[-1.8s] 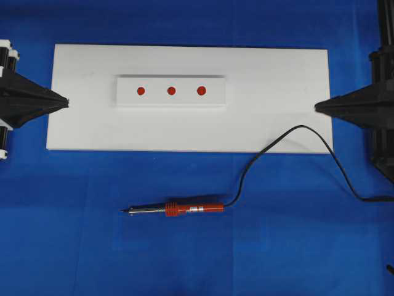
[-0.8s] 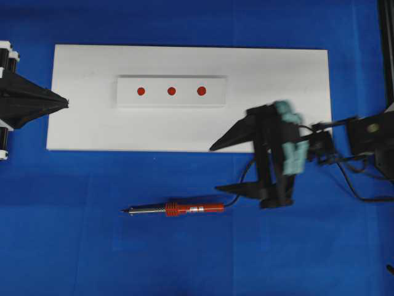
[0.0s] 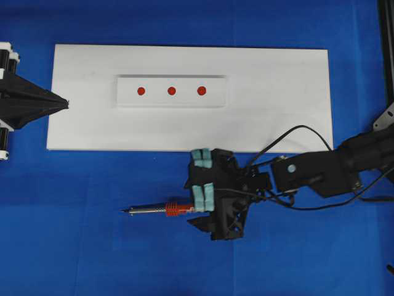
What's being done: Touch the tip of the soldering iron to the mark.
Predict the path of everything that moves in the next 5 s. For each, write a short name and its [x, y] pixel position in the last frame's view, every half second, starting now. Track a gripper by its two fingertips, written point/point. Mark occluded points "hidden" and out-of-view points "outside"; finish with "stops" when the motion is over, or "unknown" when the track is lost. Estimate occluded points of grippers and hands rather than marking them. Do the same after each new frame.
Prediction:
red-handled soldering iron: [176, 209] [176, 209] [175, 207] [181, 203] [187, 199] [189, 176] [190, 120] [195, 73] [211, 75] [218, 78] [215, 80]
robot's right gripper: [189, 226]/[190, 188] [185, 231]/[187, 196] [184, 213]/[184, 208] [188, 210]/[188, 205] [199, 202]/[199, 196] [198, 196]/[199, 190] [198, 119]/[199, 114] [204, 78]/[205, 72] [215, 79]/[216, 74] [225, 82]/[226, 77] [222, 83]/[223, 78]

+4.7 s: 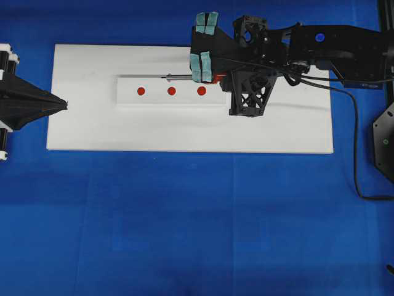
red-handled soldering iron: [218, 78] [213, 81] [195, 87] [192, 91] [191, 91] [191, 91] [192, 88] [194, 78] [201, 71] [213, 70] [230, 73]
robot's right gripper: [223, 82]/[224, 77] [218, 85]/[219, 80] [201, 91]/[202, 86] [199, 95]/[200, 90] [199, 95]/[200, 90] [199, 95]/[200, 90] [199, 95]/[200, 90] [199, 84]/[200, 79] [205, 70]/[206, 65] [209, 72]/[210, 66] [240, 79]/[241, 73]

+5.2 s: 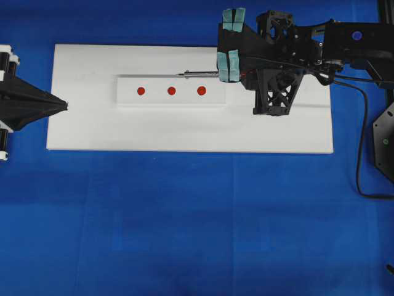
red-handled soldering iron: [240, 75] [241, 75] [235, 82] [229, 88] [222, 92] [222, 92] [222, 92] [222, 88] [225, 75] [238, 61] [260, 64]
robot's right gripper: [244, 80]/[245, 74] [244, 80]/[245, 74] [254, 83]/[254, 77] [234, 93]/[235, 88] [230, 95]/[231, 90] [230, 95]/[231, 90] [230, 95]/[231, 90] [231, 95]/[231, 90] [232, 78]/[233, 73] [240, 65]/[241, 59] [254, 68]/[255, 62]

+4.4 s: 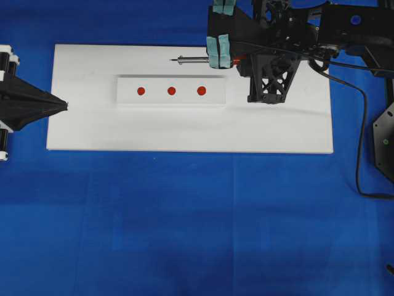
red-handled soldering iron: [234, 60] [256, 64] [277, 67] [274, 72] [264, 76] [259, 88] [259, 89] [259, 89] [259, 90] [258, 89] [260, 70]
robot's right gripper: [240, 65]/[241, 59] [248, 66]/[249, 60] [288, 73]/[289, 67] [286, 77]/[287, 71] [269, 80]/[270, 74] [265, 92]/[266, 87] [266, 94]/[267, 89] [265, 94]/[266, 89] [265, 95]/[266, 90] [265, 94]/[266, 89] [269, 75]/[270, 69]

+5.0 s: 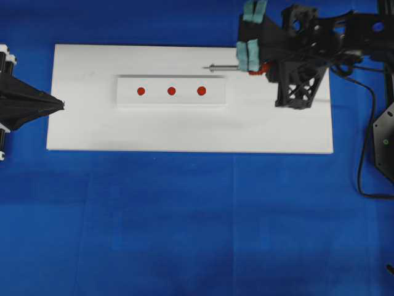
red-handled soldering iron: [260, 69] [265, 63] [270, 81] [272, 135] [275, 188] [249, 197] [215, 195] [188, 194] [184, 200] [181, 205] [176, 208]
robot's right gripper: [269, 74]/[270, 68] [280, 61]/[282, 55] [278, 75]/[280, 70] [279, 142]/[281, 136] [286, 197]/[287, 190] [270, 200]/[271, 193] [220, 203]/[221, 197] [195, 199]/[196, 193] [190, 208]/[190, 202] [188, 209]/[189, 204] [186, 213]/[187, 208]

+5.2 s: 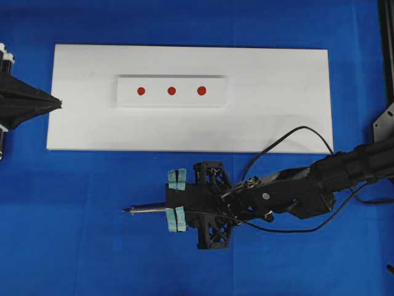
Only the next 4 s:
robot's right gripper: [187, 213]/[187, 208] [187, 222]/[190, 197] [190, 225]/[196, 186] [202, 207]/[211, 163] [207, 202]/[217, 158] [206, 155]/[218, 111] [216, 127]/[228, 83] [281, 115]/[293, 69] [332, 108]/[342, 63]

